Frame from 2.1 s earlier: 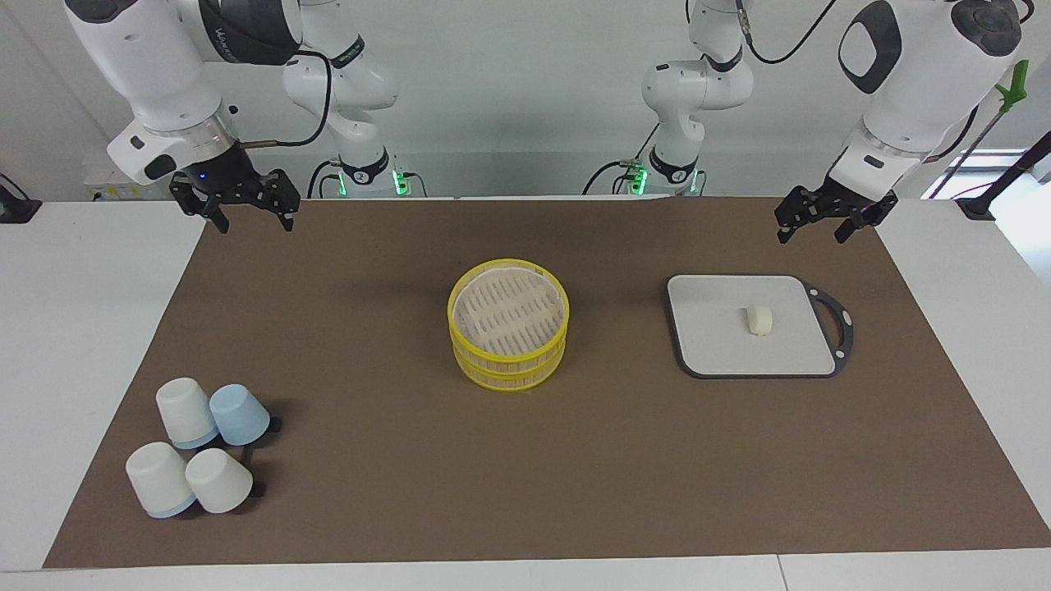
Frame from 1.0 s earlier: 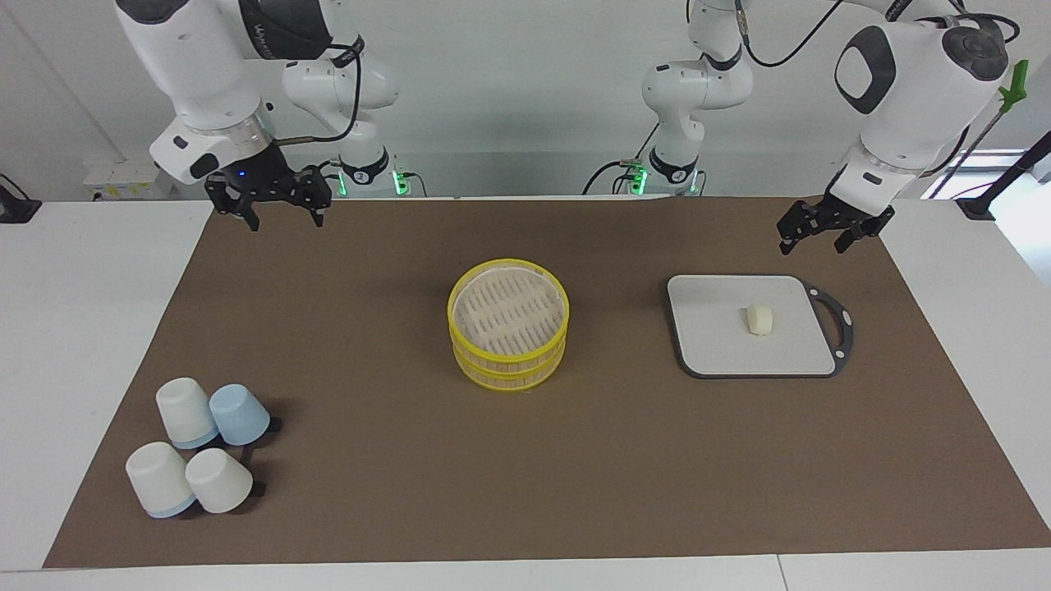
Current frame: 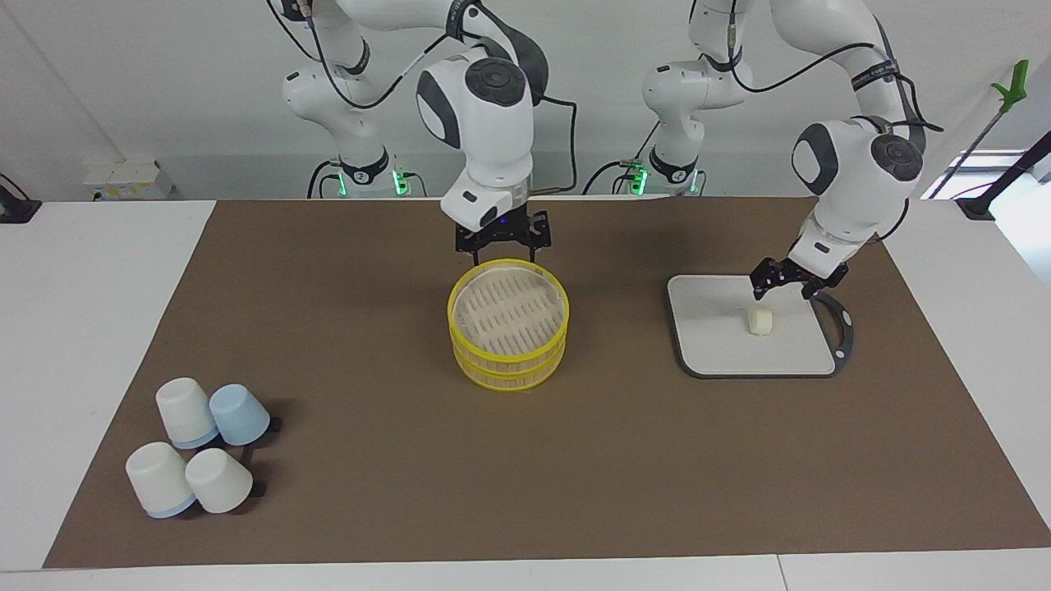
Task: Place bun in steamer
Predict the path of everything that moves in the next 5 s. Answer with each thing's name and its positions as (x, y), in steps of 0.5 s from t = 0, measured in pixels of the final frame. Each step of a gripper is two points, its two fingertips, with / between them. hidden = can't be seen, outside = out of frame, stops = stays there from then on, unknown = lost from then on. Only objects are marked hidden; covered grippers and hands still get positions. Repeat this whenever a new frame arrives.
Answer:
yellow-rimmed steamer lid: (509, 315) (509, 315) (509, 315) (509, 315) (508, 310) (486, 303) (435, 310) (376, 325) (316, 340) (286, 348) (279, 340)
small white bun: (759, 320) (759, 320) (759, 320) (759, 320) (759, 320) (759, 320) (754, 317) (744, 310) (735, 303) (671, 296) (574, 314)
robot's left gripper: (759, 298)/(803, 297) (753, 307)/(796, 306) (747, 312)/(789, 311) (745, 313)/(787, 312) (745, 315)/(786, 313) (741, 316)/(782, 315) (743, 319)/(775, 318) (750, 321)/(768, 320) (753, 306)/(771, 305) (653, 295)/(672, 290) (560, 315)/(579, 308)
robot's right gripper: (480, 264)/(531, 261) (522, 280)/(570, 280) (535, 291)/(582, 290) (544, 302)/(585, 302) (558, 305)/(567, 305) (559, 298)/(563, 298) (462, 300)/(467, 300) (388, 318)/(394, 317) (364, 324)/(369, 323) (355, 326)/(360, 325) (349, 325)/(354, 325)

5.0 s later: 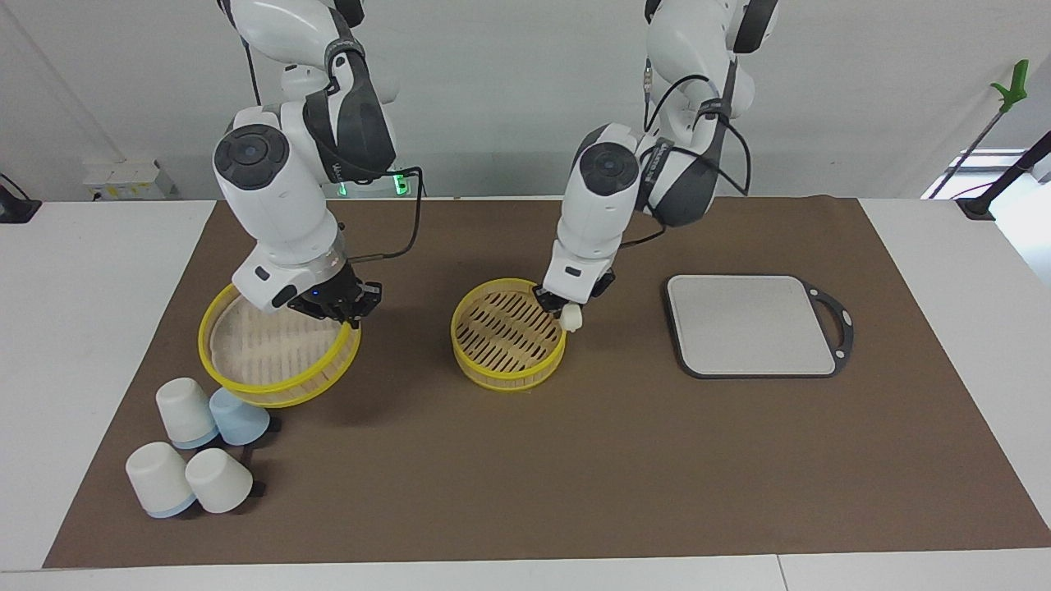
yellow-rimmed steamer lid: (279, 340) (285, 335) (285, 332) (284, 332) (303, 330) (336, 326) (416, 311) (479, 313) (502, 312) stops
small white bun: (570, 315) (529, 326) (515, 326) (516, 328) (516, 328) (516, 328) (516, 328) hidden hidden hidden hidden
robot's left gripper: (557, 316)/(576, 310) (515, 328)/(534, 322) (498, 329)/(517, 324) (502, 332)/(523, 325) (495, 332)/(536, 317) (589, 328)/(628, 304) (675, 306)/(717, 286) (722, 284)/(768, 269) (752, 257)/(800, 247) (790, 238)/(839, 231) (769, 231)/(818, 226)
robot's right gripper: (349, 325)/(355, 325) (354, 323)/(360, 322) (354, 321)/(359, 321) (352, 321)/(358, 321) (354, 325)/(359, 324) (403, 317)/(409, 317) (480, 306)/(485, 306) (538, 319)/(543, 320) (561, 319)/(565, 319) stops

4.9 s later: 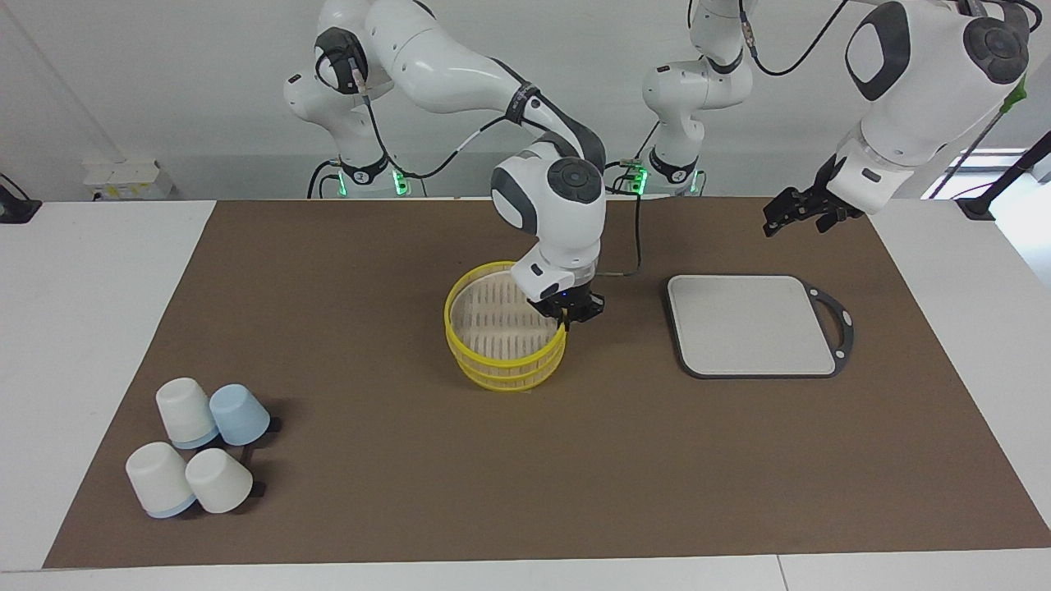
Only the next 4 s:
robot's right gripper: (561, 328)/(565, 329) (564, 324)/(569, 325) (565, 323)/(570, 324) (563, 324)/(568, 324) (553, 323)/(573, 326) (511, 307)/(563, 311) (365, 293)/(424, 289) (276, 264)/(336, 258) (226, 257)/(283, 258)

